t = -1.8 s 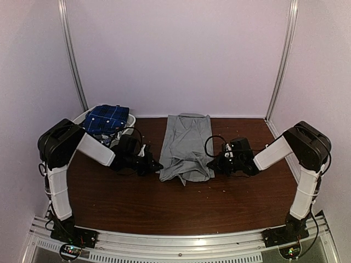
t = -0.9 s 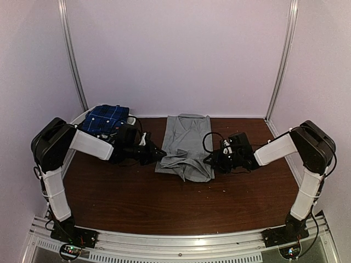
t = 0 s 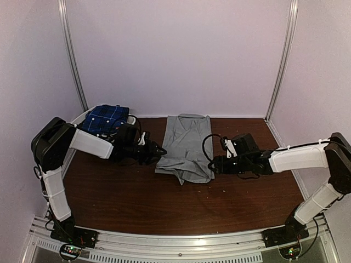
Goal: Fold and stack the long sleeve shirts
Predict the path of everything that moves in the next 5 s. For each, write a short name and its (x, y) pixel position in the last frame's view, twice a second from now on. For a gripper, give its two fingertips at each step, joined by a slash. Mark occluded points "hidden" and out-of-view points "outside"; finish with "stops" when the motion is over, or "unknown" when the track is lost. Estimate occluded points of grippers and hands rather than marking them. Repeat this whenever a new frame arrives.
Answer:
grey button-up shirt: (187, 149) (187, 149) (186, 148) (186, 147) (186, 147) (186, 147) (186, 147) (186, 152) (186, 159) (186, 163) (186, 163)
robot's left gripper: (161, 157)/(166, 152) (161, 158)/(166, 153) (162, 155)/(167, 150) (162, 150)/(168, 144) (157, 146)/(165, 139) (161, 147)/(167, 145) (174, 144)/(180, 142) (168, 151)/(173, 150) (162, 167)/(168, 167) (162, 157)/(169, 156) (163, 156)/(168, 156)
robot's right gripper: (208, 167)/(218, 167) (203, 183)/(210, 183) (196, 162)/(196, 162) (198, 141)/(203, 143) (202, 131)/(215, 135) (193, 141)/(204, 141) (194, 146)/(205, 146) (192, 152)/(204, 150) (192, 167)/(205, 163) (201, 154)/(212, 152) (204, 161)/(209, 161)

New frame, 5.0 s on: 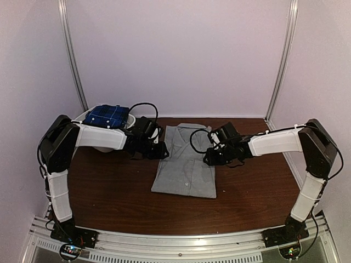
grey button-up shirt: (186, 163) (186, 163) (185, 161) (185, 161) (185, 161) (185, 161) (185, 161) (185, 161) (185, 163) (184, 166) (184, 154)
robot's left gripper: (163, 155)/(168, 155) (160, 161)/(164, 161) (157, 162)/(160, 162) (152, 155)/(157, 155) (146, 184)/(151, 184) (147, 191)/(152, 190) (150, 190)/(154, 189) (153, 190)/(155, 190) (155, 192)/(155, 192) (153, 192)/(153, 192) (158, 153)/(158, 153)
robot's right gripper: (204, 160)/(209, 160) (206, 164)/(210, 164) (205, 161)/(210, 161) (214, 167)/(221, 166) (216, 193)/(222, 194) (213, 194)/(218, 195) (211, 195)/(215, 196) (211, 195)/(214, 196) (214, 195)/(214, 195) (218, 193)/(218, 193) (211, 146)/(211, 146)

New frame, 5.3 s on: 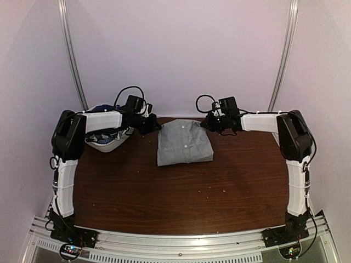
grey button-up shirt: (184, 142) (188, 155) (192, 168) (193, 174) (191, 167) stops
robot's left gripper: (162, 129)/(162, 129) (164, 141)/(164, 141) (162, 164)/(162, 164) (163, 156)/(163, 156) (161, 156)/(161, 156) (164, 148)/(164, 148) (171, 143)/(171, 143) (171, 145)/(171, 145) stops
robot's right gripper: (202, 125)/(202, 125) (203, 142)/(203, 142) (212, 158)/(212, 158) (216, 153)/(216, 153) (211, 144)/(216, 147) (205, 138)/(214, 139) (204, 141)/(215, 141) (217, 150)/(226, 151) (213, 145)/(220, 146) (213, 148)/(220, 149) (216, 148)/(218, 149)

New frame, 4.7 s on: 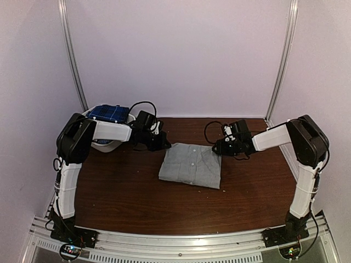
robot's left gripper: (171, 147)/(171, 147) (171, 147)/(171, 147) (174, 147)/(174, 147) (174, 147)/(178, 146) (166, 144)/(172, 142) (177, 171)/(182, 170) (175, 174)/(180, 173) (181, 137)/(185, 135) (176, 149)/(180, 148) stops
robot's right gripper: (213, 149)/(220, 150) (218, 146)/(218, 146) (222, 149)/(222, 149) (224, 158)/(224, 158) (219, 152)/(219, 152) (213, 146)/(213, 146) (215, 145)/(220, 145) (207, 139)/(215, 139) (199, 166)/(209, 165) (203, 167)/(215, 166) (209, 176)/(220, 175)

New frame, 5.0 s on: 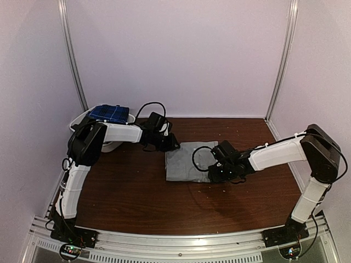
grey button-up shirt: (195, 162) (195, 162) (195, 162) (195, 162) (195, 162) (195, 163) (171, 158) (158, 160) (146, 147) (144, 147) (148, 150)
robot's left gripper: (176, 148)/(180, 147) (172, 129)/(178, 127) (165, 154)/(171, 152) (163, 164)/(170, 162) (168, 166)/(175, 164) (172, 165)/(172, 165) (151, 150)/(151, 150) (141, 147)/(142, 147) (143, 135)/(143, 135) (154, 136)/(154, 136) (157, 138)/(157, 138)
robot's right gripper: (209, 176)/(220, 175) (211, 151)/(221, 151) (211, 151)/(218, 151) (213, 154)/(219, 154) (214, 150)/(220, 151) (214, 152)/(221, 153) (204, 158)/(210, 158) (175, 157)/(178, 157) (163, 163)/(165, 163) (143, 165)/(145, 166) (159, 164)/(162, 166)

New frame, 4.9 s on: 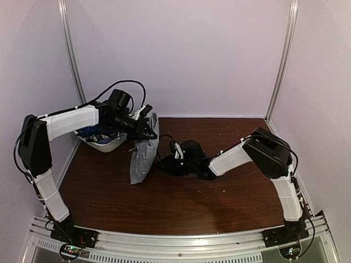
grey button-up shirt: (145, 148) (165, 165) (166, 165) (166, 165) (166, 165) (178, 163) (195, 155) (219, 139) (235, 131) (238, 130) (238, 130)
robot's left gripper: (156, 138)/(156, 138) (190, 157)/(197, 155) (155, 136)/(166, 133) (137, 156)/(146, 155) (139, 164)/(145, 164) (151, 167)/(158, 167) (151, 158)/(160, 157) (152, 153)/(161, 153) (153, 154)/(161, 153) (155, 152)/(163, 152) (157, 144)/(166, 144)
robot's right gripper: (157, 165)/(160, 166) (201, 146)/(207, 150) (195, 153)/(206, 156) (189, 162)/(198, 163) (190, 165)/(194, 165) (203, 160)/(204, 160) (219, 148)/(220, 148) (243, 132)/(244, 132) (256, 124)/(257, 124) (256, 121)/(262, 120) (247, 121)/(263, 120)

